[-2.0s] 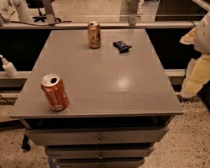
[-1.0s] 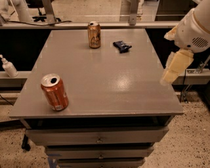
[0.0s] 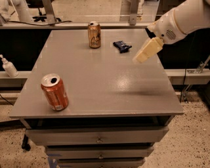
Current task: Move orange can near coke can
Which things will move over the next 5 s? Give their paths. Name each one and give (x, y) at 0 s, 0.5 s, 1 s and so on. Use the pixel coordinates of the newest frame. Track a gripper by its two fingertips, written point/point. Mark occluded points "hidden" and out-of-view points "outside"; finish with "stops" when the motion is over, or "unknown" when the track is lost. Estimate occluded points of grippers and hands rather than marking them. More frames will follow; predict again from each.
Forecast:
orange can: (94, 35) (94, 35) (94, 35) (94, 35) (94, 35) (94, 35) (94, 35) (94, 34) (95, 34) (96, 32) (96, 30)
robot gripper with yellow fingers: (135, 61)/(148, 27) (129, 61)/(144, 28) (124, 60)/(139, 29) (117, 58)/(133, 29) (107, 53)/(125, 27) (97, 46)/(117, 24) (91, 41)/(108, 24) (90, 38)/(102, 26) (89, 34)/(95, 28) (89, 33)/(96, 27) (90, 32)/(97, 25)

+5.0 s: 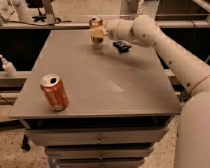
orange can: (96, 30) (100, 33) (104, 39) (104, 47) (102, 51) (98, 54) (90, 62) (84, 72) (78, 79) (76, 82) (75, 85)
robot gripper with yellow fingers: (90, 32)/(97, 25) (93, 35)/(101, 27) (97, 41)/(105, 32) (96, 50)/(105, 40) (94, 54)/(103, 43) (91, 58)/(99, 46) (83, 68)/(91, 53) (78, 78)/(85, 62) (73, 86)/(78, 68) (70, 88)/(76, 70) (70, 91)/(76, 73)

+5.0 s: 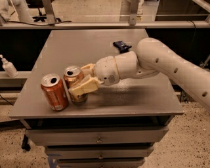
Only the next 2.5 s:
robot gripper with yellow fingers: (70, 91)/(76, 73) (69, 92)/(76, 73) (68, 92)/(75, 73) (74, 102)/(76, 67) (80, 104)/(79, 63) (93, 85)/(91, 44)

